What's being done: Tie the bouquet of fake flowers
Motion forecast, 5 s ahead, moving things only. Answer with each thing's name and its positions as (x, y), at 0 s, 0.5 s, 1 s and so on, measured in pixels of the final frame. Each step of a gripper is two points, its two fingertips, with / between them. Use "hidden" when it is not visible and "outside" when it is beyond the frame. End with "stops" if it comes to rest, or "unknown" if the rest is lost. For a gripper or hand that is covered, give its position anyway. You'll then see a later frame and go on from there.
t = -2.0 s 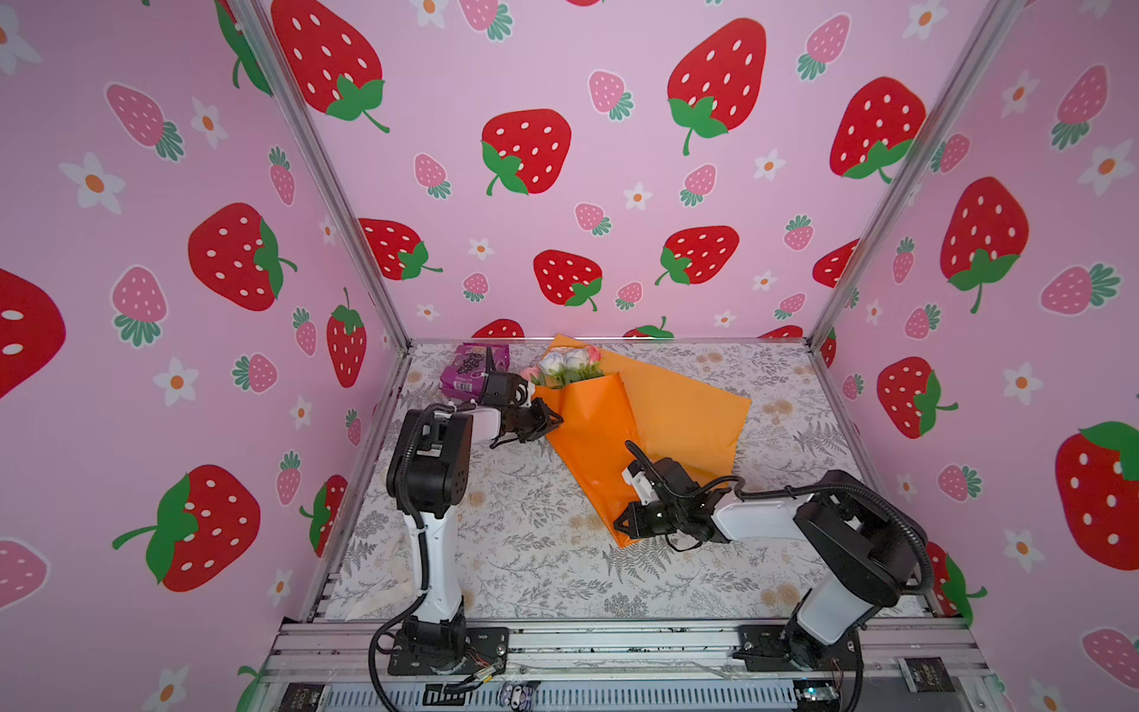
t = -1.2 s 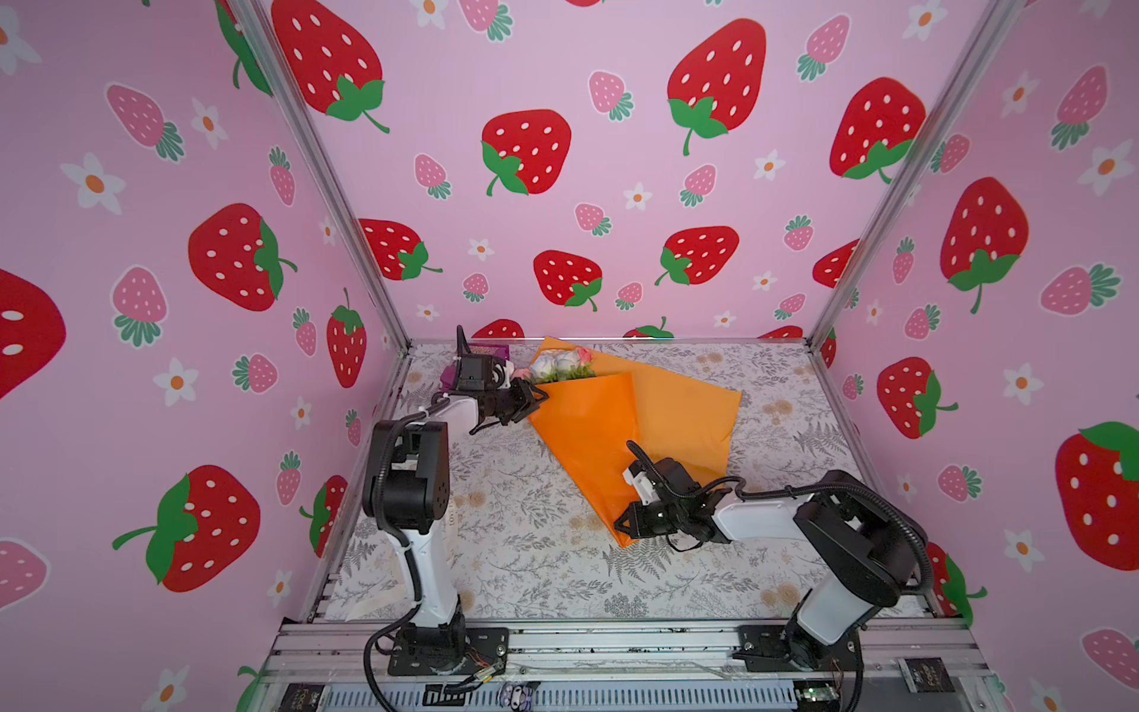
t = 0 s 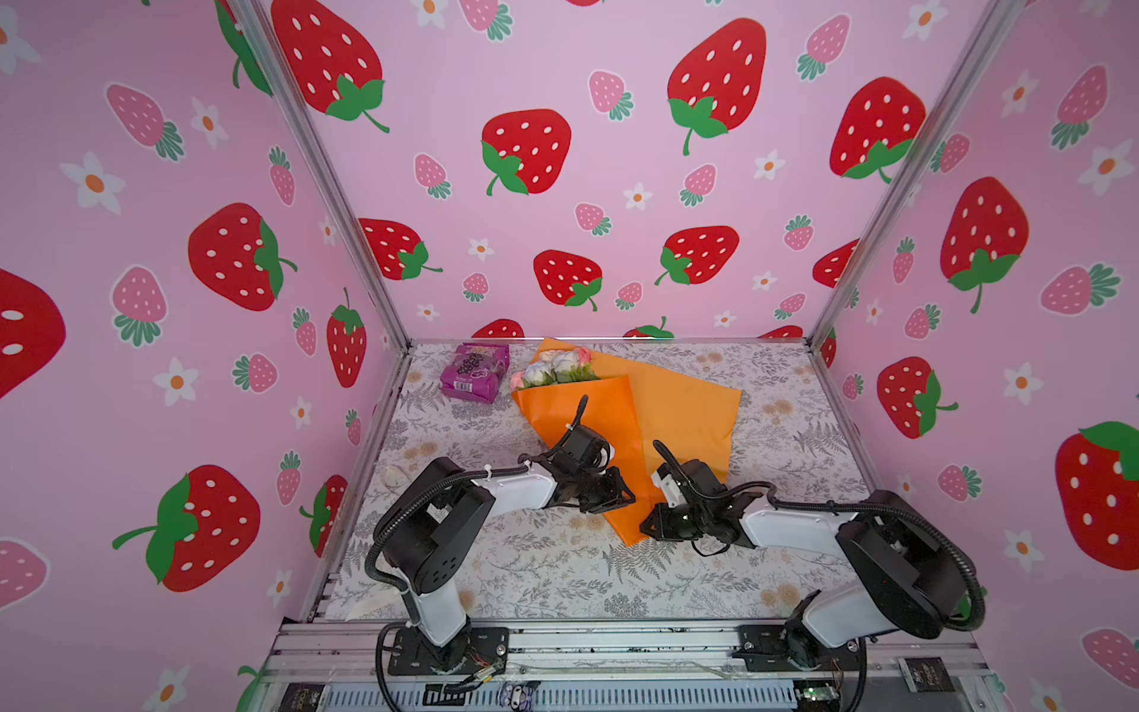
flower bouquet in orange paper: (628, 425) (628, 425) (628, 425) (628, 425) (629, 425) (628, 422) (618, 422) (607, 422) (601, 423) (593, 428) (587, 431)
robot's left gripper: (629, 502)/(636, 499) (645, 511)/(652, 509) (652, 510)/(657, 509) (660, 525)/(661, 524) (660, 525)/(661, 525) (661, 526)/(661, 525) (661, 526)/(661, 526) (661, 525)/(661, 525) (645, 513)/(645, 513) (590, 494)/(593, 493) (541, 481)/(554, 467)
robot's right gripper: (641, 528)/(645, 529) (675, 489)/(683, 492) (731, 469)/(743, 478) (719, 466)/(730, 475) (713, 447)/(720, 454) (707, 428)/(707, 429) (672, 412)/(672, 412) (650, 419)/(651, 419) (638, 421)/(639, 421) (607, 434)/(607, 433) (581, 464)/(584, 463)

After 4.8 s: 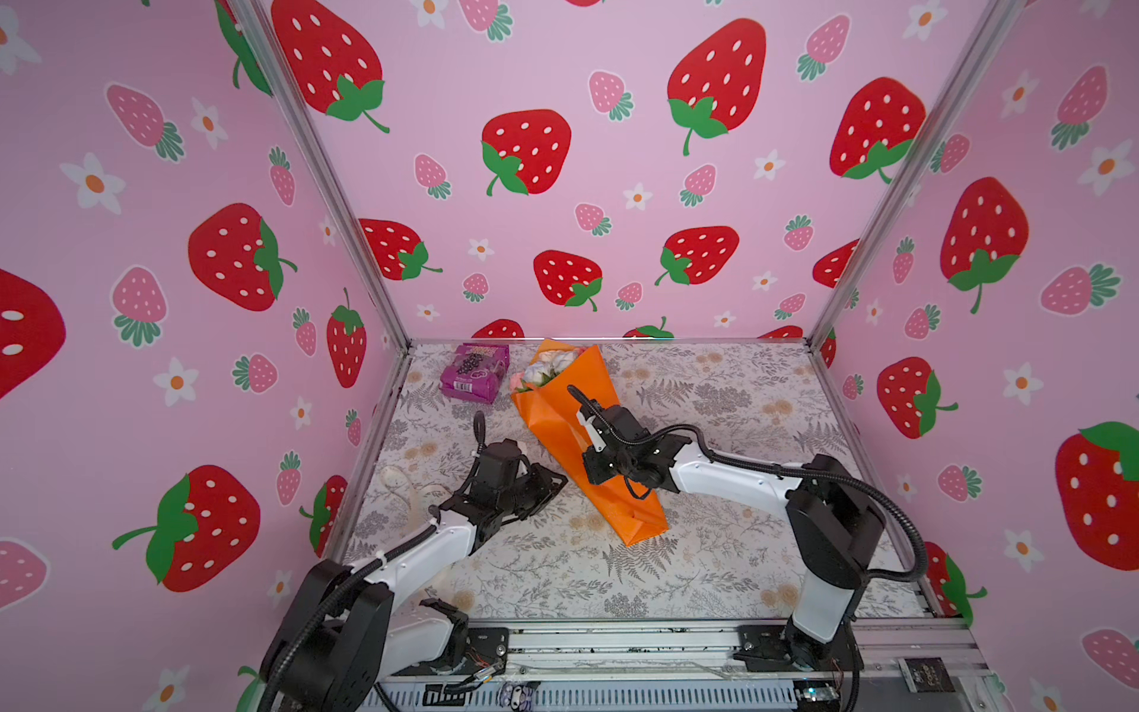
robot's right gripper: (585, 455)/(586, 455) (568, 472)/(583, 467) (588, 464)/(603, 462) (624, 497)/(630, 498) (634, 534)/(638, 535) (633, 462)/(636, 464) (638, 469)/(642, 471) (636, 498)/(639, 500) (643, 529)/(646, 530) (654, 521)/(656, 522) (658, 521)/(661, 522)

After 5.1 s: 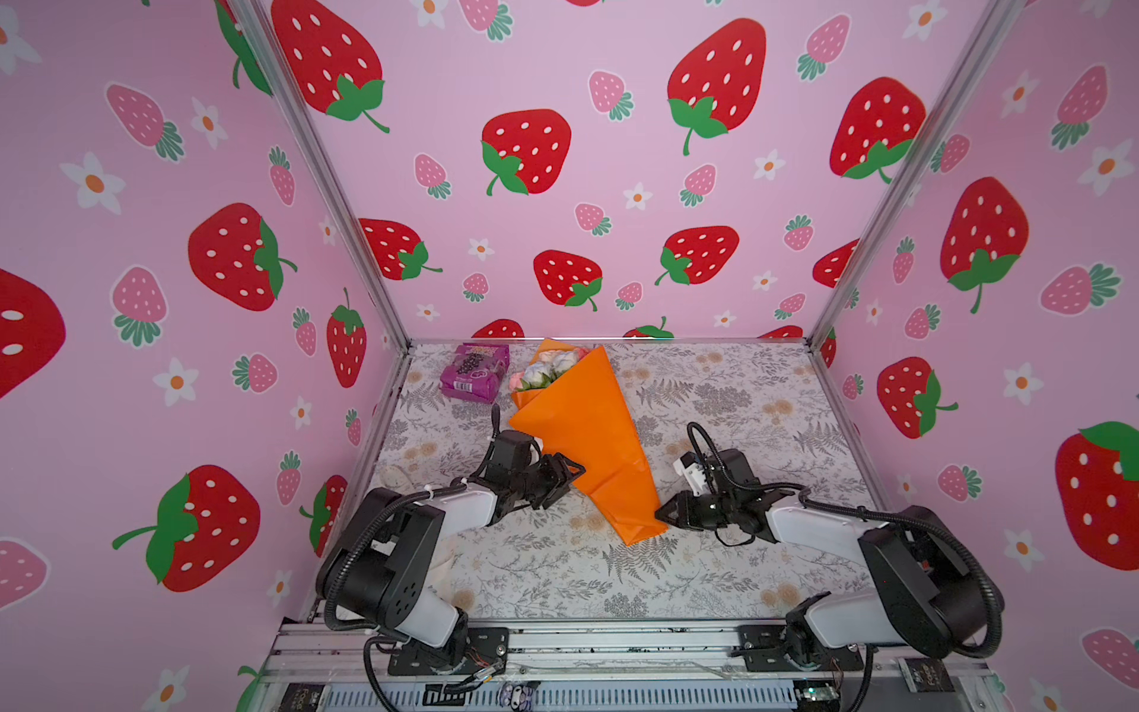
flower bouquet in orange paper: (589, 431) (589, 431) (592, 425) (621, 415) (630, 404) stops
cream ribbon: (406, 530) (406, 530) (406, 530) (406, 530) (406, 530) (406, 530) (406, 530) (408, 531) (418, 536) (459, 537) (525, 535)
robot's left gripper: (570, 486)/(584, 470) (579, 487)/(588, 477) (584, 471)/(586, 468) (600, 458)/(601, 457) (610, 446)/(613, 443) (575, 448)/(592, 434) (432, 497)/(455, 473) (395, 513)/(420, 487) (422, 513)/(433, 500) (480, 493)/(480, 493) (585, 494)/(594, 490)
robot's right gripper: (655, 513)/(662, 516) (636, 455)/(649, 459) (623, 445)/(628, 446) (651, 457)/(653, 458) (665, 439)/(667, 441) (682, 429)/(693, 434) (664, 450)/(677, 452) (637, 451)/(650, 452) (632, 445)/(646, 447) (638, 453)/(652, 454) (635, 470)/(649, 470)

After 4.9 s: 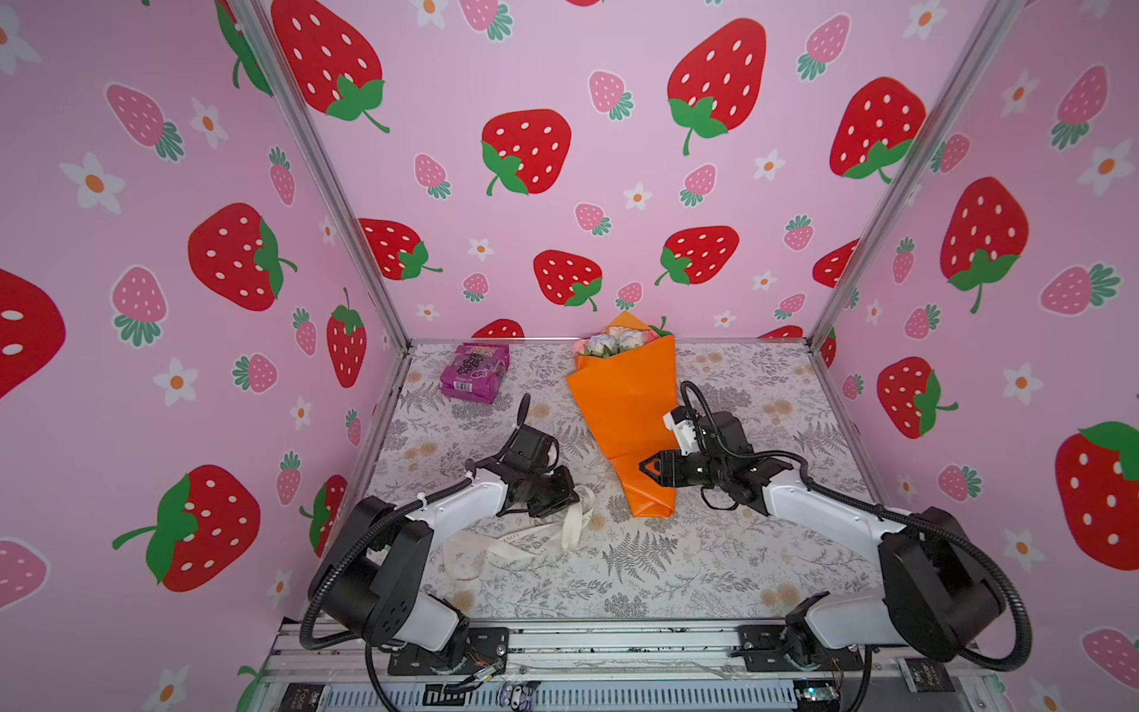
cream ribbon: (520, 536) (545, 530) (545, 530) (548, 529) (548, 529) (549, 528) (552, 525) (541, 510) (524, 519) (511, 519) (509, 518)
robot's left gripper: (577, 498)/(580, 497) (556, 491)/(579, 483) (544, 511)/(568, 505) (546, 501)/(571, 512) (544, 505)/(563, 525) (550, 511)/(561, 523) (565, 501)/(565, 501) (536, 454)/(536, 454) (430, 437)/(430, 437) (369, 440)/(369, 440) (373, 439)/(373, 439)
robot's right gripper: (639, 466)/(653, 467) (607, 492)/(621, 488) (593, 527)/(609, 522) (617, 514)/(633, 512) (623, 513)/(639, 512) (623, 510)/(640, 510) (624, 504)/(640, 503) (612, 500)/(626, 498) (603, 516)/(620, 512) (596, 513)/(614, 509) (584, 504)/(602, 502)

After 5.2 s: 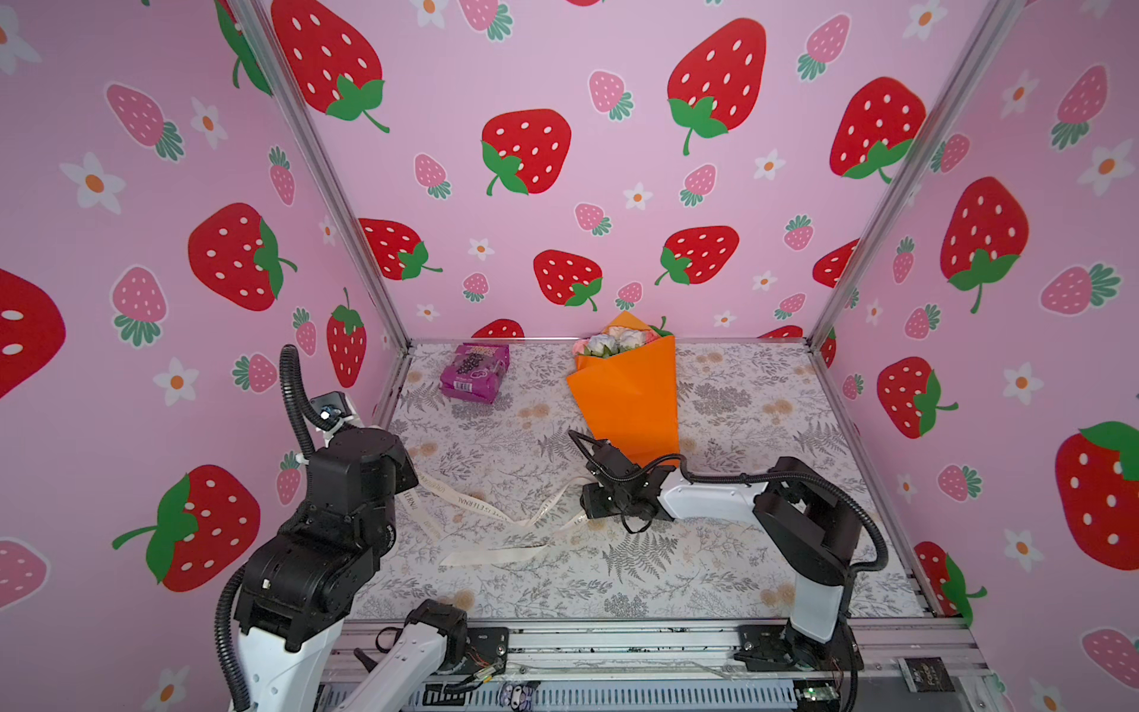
cream ribbon: (509, 518) (576, 482) (636, 454) (654, 482) (644, 488) (641, 488) (642, 488) (649, 488) (653, 502) (655, 516) (655, 522)
robot's left gripper: (374, 439)/(374, 439) (390, 433)/(390, 433) (527, 404)/(527, 404) (537, 440)/(537, 440) (495, 456)/(495, 456) (477, 457)/(477, 457) (478, 461)/(478, 461) (477, 462)/(477, 462) (454, 471)/(454, 471) (469, 477)/(496, 480) (463, 506)/(495, 495)
robot's right gripper: (580, 500)/(599, 499) (603, 479)/(604, 479) (805, 392)/(806, 392) (814, 407)/(815, 407) (728, 468)/(751, 475) (774, 497)/(793, 515) (774, 496)/(795, 516) (819, 482)/(819, 482) (955, 457)/(955, 457) (927, 461)/(927, 461) (930, 454)/(930, 454)

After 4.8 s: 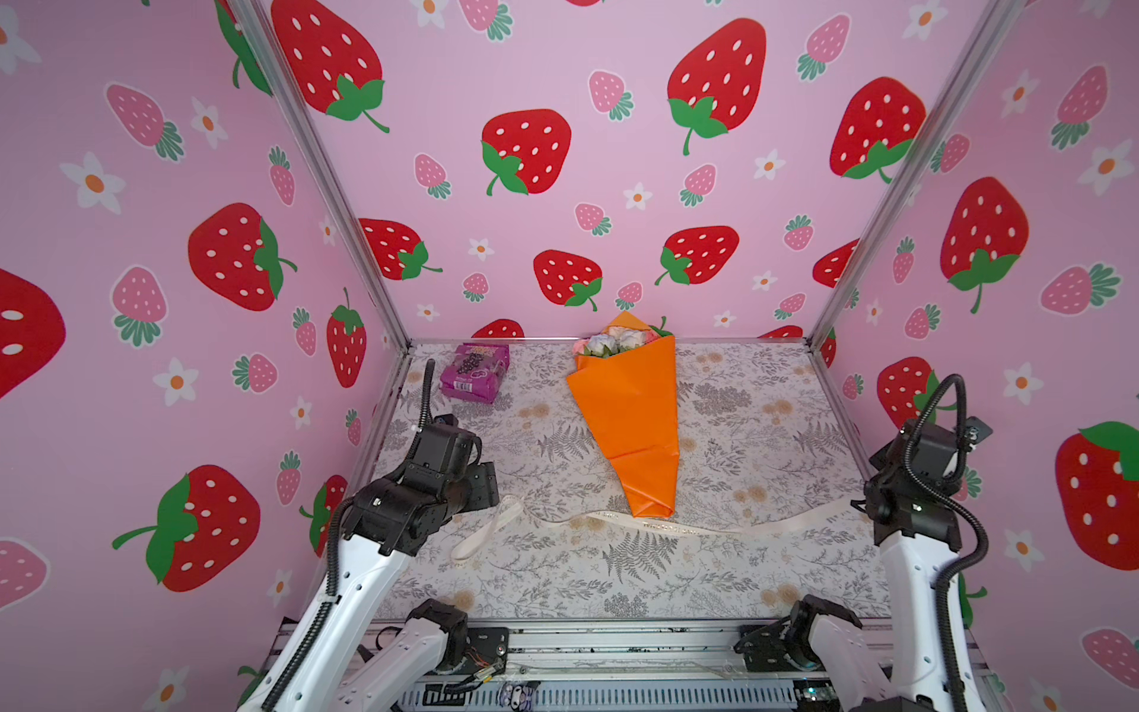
cream ribbon: (655, 522) (655, 522) (655, 522) (653, 522) (626, 525) stops
robot's left gripper: (456, 486)/(494, 479) (439, 552)/(467, 525) (452, 573)/(468, 546) (453, 554)/(453, 554) (360, 494)/(360, 494) (376, 506)/(376, 506) (388, 504)/(391, 500) (387, 491)/(403, 468) (506, 460)/(517, 447) (562, 478)/(576, 461) (583, 442)/(594, 426)
robot's right gripper: (929, 458)/(929, 459) (921, 449)/(921, 449) (916, 445)/(916, 445) (915, 445)/(915, 445) (928, 450)/(928, 450) (905, 464)/(906, 464) (889, 476)/(891, 477) (834, 424)/(856, 442) (719, 436)/(736, 446) (687, 460)/(703, 469) (670, 433)/(684, 443)

